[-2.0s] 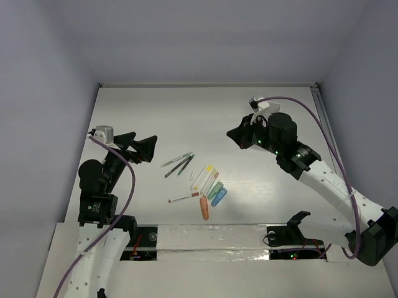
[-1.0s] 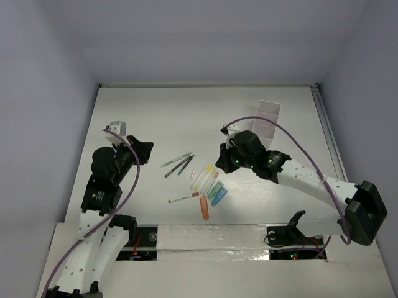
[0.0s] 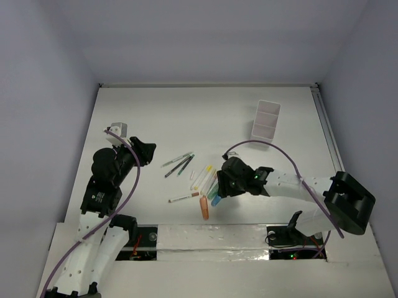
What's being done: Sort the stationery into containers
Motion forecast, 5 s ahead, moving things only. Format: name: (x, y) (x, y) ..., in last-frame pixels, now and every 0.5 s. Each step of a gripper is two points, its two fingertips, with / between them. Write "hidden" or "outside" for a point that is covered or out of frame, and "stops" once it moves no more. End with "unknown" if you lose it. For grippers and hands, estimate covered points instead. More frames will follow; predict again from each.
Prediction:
blue correction tape: (219, 197) (218, 197) (224, 197) (231, 190) (241, 154) (251, 117) hidden hidden hidden hidden hidden
robot's left gripper: (148, 144)/(155, 144) (148, 144)/(155, 144) (148, 144)/(156, 144) (148, 144)/(156, 144) (148, 144)/(155, 144) (157, 147)/(165, 148) (161, 148)/(169, 150) (161, 148)/(170, 150) (161, 148)/(169, 149) (164, 148)/(167, 149) (162, 150)/(164, 150)
robot's right gripper: (219, 193)/(229, 191) (217, 194)/(226, 192) (224, 190)/(230, 188) (226, 191)/(234, 188) (228, 186)/(234, 185) (244, 109)/(250, 110) (267, 95)/(272, 96) (273, 90)/(278, 91) (269, 91)/(279, 92) (241, 105)/(241, 105) (203, 193)/(213, 187)

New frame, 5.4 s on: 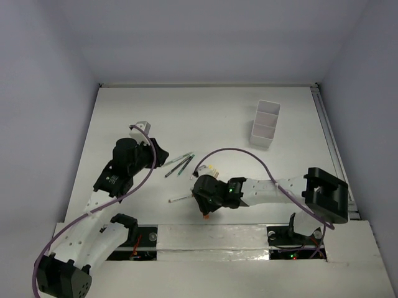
orange correction tape: (204, 208) (206, 208) (221, 152) hidden hidden hidden hidden hidden hidden hidden hidden
robot's right gripper: (201, 209)/(210, 203) (202, 207)/(207, 204) (213, 160)/(218, 159) (265, 100)/(270, 102) (268, 97)/(273, 98) (266, 99)/(274, 101) (268, 98)/(268, 98) (216, 175)/(230, 174) (214, 187)/(224, 187) (215, 185)/(221, 185) (222, 186)/(232, 185)

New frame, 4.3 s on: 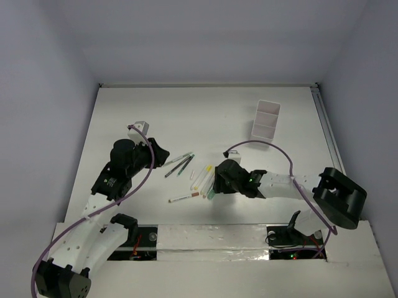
green correction tape: (215, 190) (218, 190) (220, 189) (222, 189) (224, 188) hidden hidden hidden hidden hidden hidden
robot's left gripper: (164, 152)/(169, 153) (164, 152)/(169, 153) (164, 152)/(169, 153) (164, 153)/(170, 153) (165, 153)/(171, 153) (166, 152)/(171, 153) (168, 154)/(174, 154) (170, 155)/(175, 156) (173, 156)/(178, 157) (189, 173)/(193, 175) (191, 187)/(199, 192)
robot's right gripper: (214, 187)/(224, 186) (219, 185)/(226, 184) (220, 187)/(234, 185) (218, 185)/(225, 184) (227, 168)/(232, 168) (260, 98)/(265, 99) (267, 94)/(273, 95) (268, 95)/(273, 95) (266, 93)/(277, 95) (257, 121)/(257, 121) (245, 142)/(252, 142)

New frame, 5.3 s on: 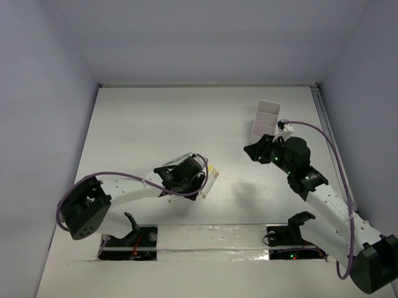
brown-capped white marker: (183, 197) (183, 197) (190, 202) (192, 195) (215, 159) (247, 103) (258, 102) (264, 104) hidden hidden hidden
robot's left gripper: (188, 190)/(196, 195) (189, 193)/(196, 196) (196, 193)/(198, 195) (191, 192)/(194, 193) (217, 145)/(220, 146) (246, 92)/(249, 92) (256, 93)/(259, 93) (263, 93)/(266, 93) (261, 102)/(267, 103) (250, 101)/(264, 105) (209, 113)/(210, 113)
robot's right gripper: (243, 148)/(249, 147) (244, 148)/(249, 148) (245, 147)/(250, 147) (243, 149)/(249, 148) (258, 144)/(258, 144) (267, 149)/(267, 149) (271, 148)/(271, 148) (271, 149)/(272, 149) (273, 148)/(273, 148) (266, 150)/(266, 150) (233, 167)/(238, 167)

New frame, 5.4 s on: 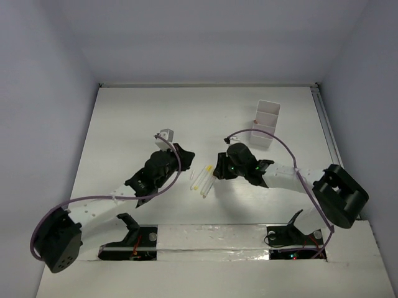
peach-capped white marker: (211, 185) (211, 185) (219, 187) (219, 188) hidden hidden hidden hidden hidden (262, 122) (262, 122)
robot's left gripper: (193, 153)/(194, 153) (192, 164)/(194, 164) (193, 167)/(197, 167) (193, 167)/(196, 167) (185, 154)/(190, 155) (189, 160)/(194, 160) (192, 163)/(197, 164) (193, 166)/(197, 166) (194, 166)/(198, 166) (198, 162)/(200, 162) (201, 166)/(204, 166)
robot's right gripper: (214, 173)/(220, 172) (214, 172)/(219, 171) (214, 174)/(221, 173) (218, 177)/(223, 176) (221, 176)/(221, 176) (240, 135)/(240, 135) (278, 98)/(278, 98) (274, 97)/(274, 97) (267, 99)/(277, 101) (267, 105)/(267, 105) (246, 141)/(248, 141)

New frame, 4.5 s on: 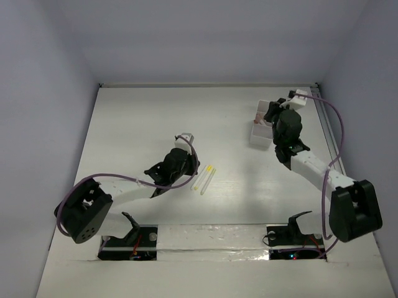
robot's left gripper: (198, 162)/(200, 162) (201, 165)/(204, 166) (201, 167)/(205, 168) (200, 164)/(206, 165) (202, 164)/(207, 166) (202, 170)/(207, 172) (202, 167)/(208, 169) (206, 169)/(212, 171) (205, 172)/(210, 174) (208, 168)/(212, 169) (205, 166)/(208, 167)
robot's right gripper: (270, 102)/(270, 102) (247, 141)/(248, 141) (245, 143)/(247, 143) (244, 144)/(246, 144) (243, 145)/(245, 145) (242, 146)/(244, 146) (241, 147)/(243, 147) (241, 148)/(243, 148) (240, 148)/(242, 148) (238, 150)/(243, 150) (240, 148)/(245, 148)

